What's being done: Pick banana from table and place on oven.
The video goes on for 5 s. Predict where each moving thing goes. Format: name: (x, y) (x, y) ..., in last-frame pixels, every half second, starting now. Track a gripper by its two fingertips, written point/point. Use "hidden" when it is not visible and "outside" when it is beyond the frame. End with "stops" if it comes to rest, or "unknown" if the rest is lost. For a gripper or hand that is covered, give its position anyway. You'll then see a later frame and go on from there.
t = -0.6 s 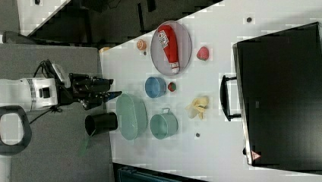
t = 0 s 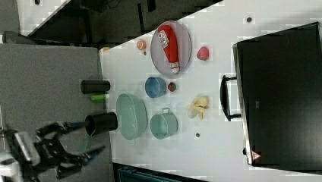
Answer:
peeled toy banana: (198, 107) (198, 107) (198, 107) (198, 107) (198, 107) (185, 109) (160, 114) (132, 119) (174, 123) (216, 127) (255, 130)
black two-finger robot gripper: (88, 124)/(105, 147) (121, 115)/(136, 135) (154, 106)/(168, 124) (184, 98)/(196, 113) (191, 100)/(201, 109) (182, 103)/(191, 109) (157, 107)/(167, 114) (130, 112)/(140, 119) (171, 115)/(182, 123) (212, 119)/(224, 128) (246, 122)/(259, 132)

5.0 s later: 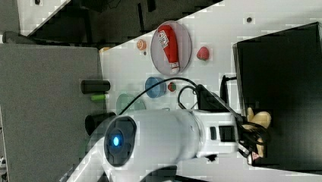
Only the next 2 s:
peeled toy banana: (254, 130) (266, 129) (279, 127) (291, 126) (291, 126)
black two-finger robot gripper: (250, 122)/(263, 132) (200, 118)/(213, 132) (149, 113)/(164, 133) (99, 109)/(114, 133) (94, 113)/(106, 136)

